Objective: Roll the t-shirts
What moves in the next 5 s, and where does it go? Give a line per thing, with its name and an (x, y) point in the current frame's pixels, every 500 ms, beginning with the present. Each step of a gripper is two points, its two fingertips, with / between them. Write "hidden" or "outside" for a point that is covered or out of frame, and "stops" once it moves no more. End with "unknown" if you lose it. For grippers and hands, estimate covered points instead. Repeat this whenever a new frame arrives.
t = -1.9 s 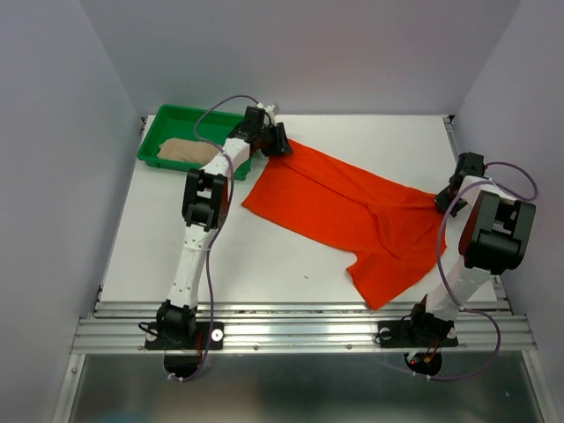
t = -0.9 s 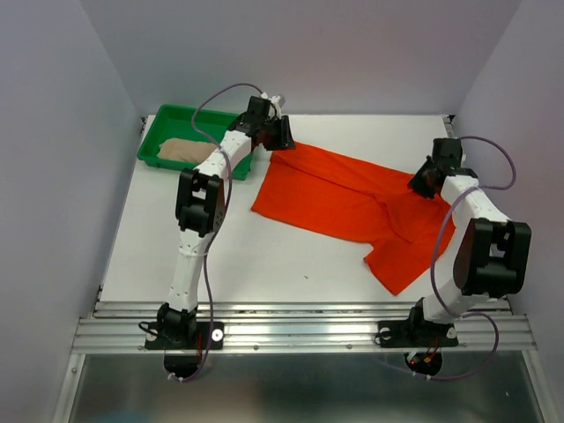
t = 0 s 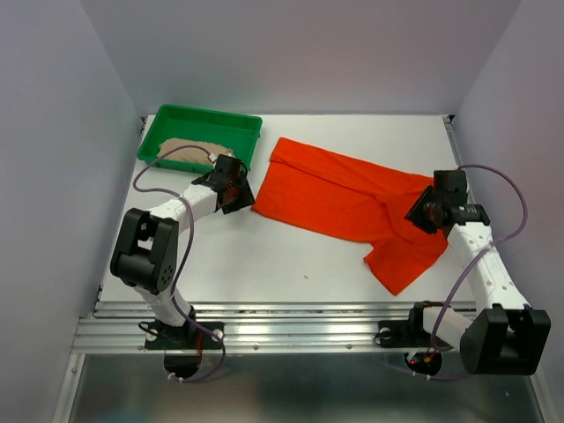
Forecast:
orange-red t-shirt: (364, 205) (364, 205) (364, 205) (364, 205) (364, 205) (364, 205) (364, 204) (363, 202) (362, 196) stops
robot's left gripper: (240, 208)/(253, 203) (249, 212)/(259, 208) (257, 209)/(257, 209) (259, 202)/(259, 202) (258, 205)/(258, 205) (258, 206)/(258, 206) (258, 206)/(258, 206) (258, 198)/(258, 198) (262, 172)/(262, 172) (265, 167)/(265, 167) (257, 196)/(257, 196)
robot's right gripper: (408, 217)/(414, 222) (406, 225)/(419, 235) (401, 250)/(415, 264) (393, 277)/(406, 290) (392, 284)/(400, 295) (390, 287)/(395, 294) (397, 283)/(397, 283) (404, 255)/(404, 255) (415, 224)/(415, 224) (421, 201)/(421, 201) (430, 219)/(430, 219)

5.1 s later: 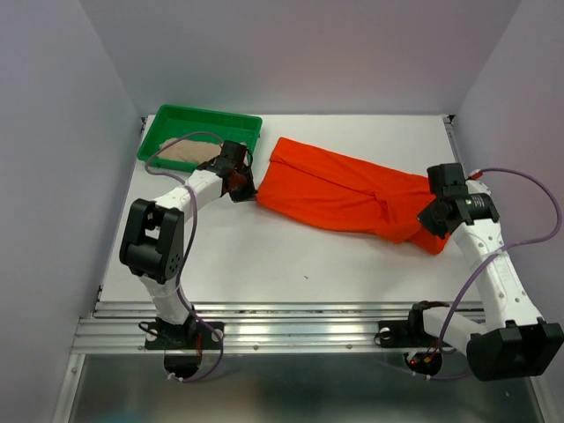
robot's left gripper: (256, 199)/(256, 199) (254, 199)/(254, 199) (261, 181)/(261, 181) (266, 170)/(266, 170) (267, 170)/(267, 170) (272, 165)/(272, 165) (274, 167)/(276, 167) (271, 162)/(287, 160) (269, 157)/(286, 154) (268, 163)/(284, 161) (268, 163)/(284, 161)
robot's right gripper: (429, 226)/(429, 226) (430, 227)/(430, 227) (428, 203)/(428, 203) (432, 195)/(432, 195) (434, 191)/(434, 191) (435, 190)/(435, 190) (436, 188)/(436, 188) (419, 175)/(431, 184) (395, 213)/(402, 221) (393, 209)/(399, 215) (397, 208)/(397, 208)

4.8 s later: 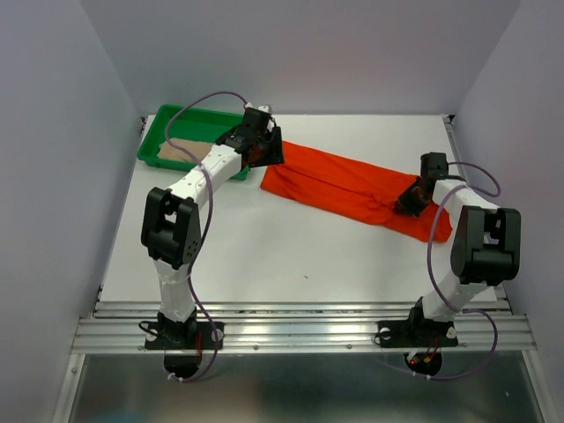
orange-red t-shirt: (360, 190) (360, 189) (360, 188) (360, 188) (360, 188) (360, 189) (360, 189) (357, 186) (344, 181) (339, 179) (339, 179)
robot's left gripper: (268, 163)/(284, 161) (268, 164)/(284, 162) (267, 168)/(284, 166) (280, 178)/(280, 178) (281, 179)/(281, 179) (272, 177)/(272, 177) (272, 178)/(272, 178) (270, 186)/(270, 186) (280, 227)/(280, 227) (275, 185)/(275, 185) (271, 192)/(271, 192)
robot's right gripper: (396, 210)/(397, 210) (397, 198)/(397, 198) (386, 174)/(393, 182) (408, 169)/(408, 169) (417, 214)/(417, 214) (427, 223)/(427, 223) (426, 212)/(426, 212) (417, 199)/(417, 199) (393, 153)/(393, 153) (391, 139)/(393, 141) (349, 185)/(351, 186)

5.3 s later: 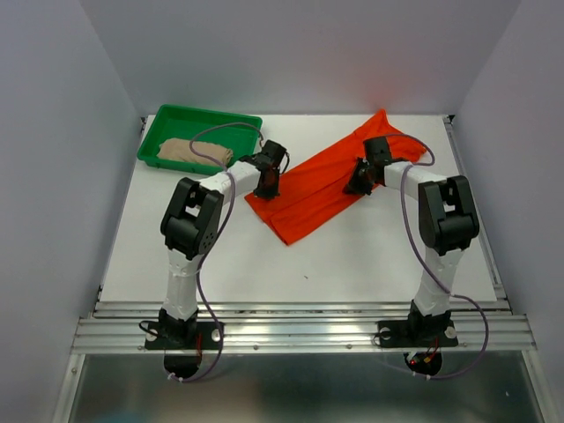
orange-red t-shirt: (339, 179) (343, 186) (355, 204) (358, 209) (358, 209) (352, 206) (342, 202) (337, 201) (337, 201) (336, 201) (332, 202)
robot's left gripper: (269, 198)/(269, 198) (293, 223)/(293, 223) (319, 240)/(319, 240) (307, 212)/(307, 212) (300, 207)/(300, 207) (278, 197)/(278, 197) (275, 198)/(275, 198) (291, 234)/(297, 234) (297, 261)/(310, 261) (299, 262)/(310, 261) (289, 267)/(300, 267)
robot's right gripper: (345, 191)/(346, 191) (357, 199)/(359, 199) (393, 198)/(395, 199) (386, 173)/(389, 175) (388, 161)/(392, 163) (355, 145)/(359, 147) (329, 141)/(337, 144) (361, 175)/(383, 185) (377, 249)/(392, 260) (375, 266)/(375, 266) (356, 278)/(356, 278)

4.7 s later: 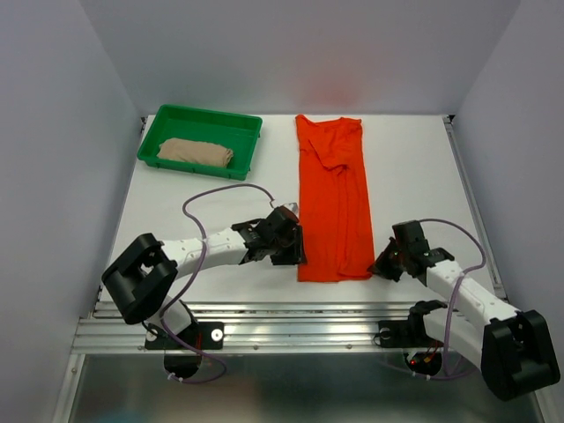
robot's left gripper: (295, 262)/(307, 262) (283, 272)/(295, 271) (278, 275)/(288, 274) (285, 279)/(289, 278) (288, 276)/(288, 276) (300, 242)/(300, 242) (297, 237)/(297, 237) (294, 240)/(294, 240) (294, 235)/(294, 235) (282, 226)/(295, 224) (302, 225)/(302, 225)
robot's right gripper: (368, 270)/(368, 270) (351, 275)/(354, 277) (355, 275)/(362, 280) (355, 282)/(360, 285) (362, 282)/(362, 282) (363, 252)/(363, 252) (363, 246)/(363, 246) (365, 246)/(365, 246) (363, 239)/(363, 239) (360, 220)/(375, 228) (357, 233)/(357, 233)

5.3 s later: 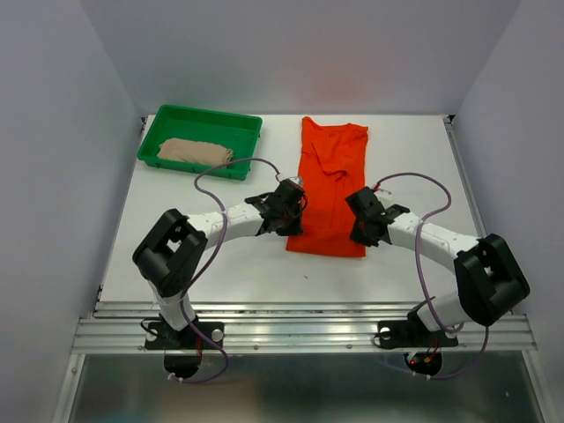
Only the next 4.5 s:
robot's left gripper: (302, 233)/(302, 233) (296, 229)/(296, 229) (291, 215)/(291, 215) (299, 226)/(299, 226) (290, 232)/(290, 232) (253, 191)/(253, 191) (248, 209)/(248, 209) (279, 244)/(285, 243) (266, 231)/(269, 230) (276, 238)/(287, 236)
robot's right gripper: (358, 239)/(358, 239) (358, 239)/(358, 239) (361, 227)/(361, 227) (357, 236)/(357, 236) (356, 237)/(357, 238) (331, 239)/(337, 237) (332, 239)/(339, 238) (360, 249)/(368, 251) (326, 240)/(338, 237) (361, 236)/(375, 239)

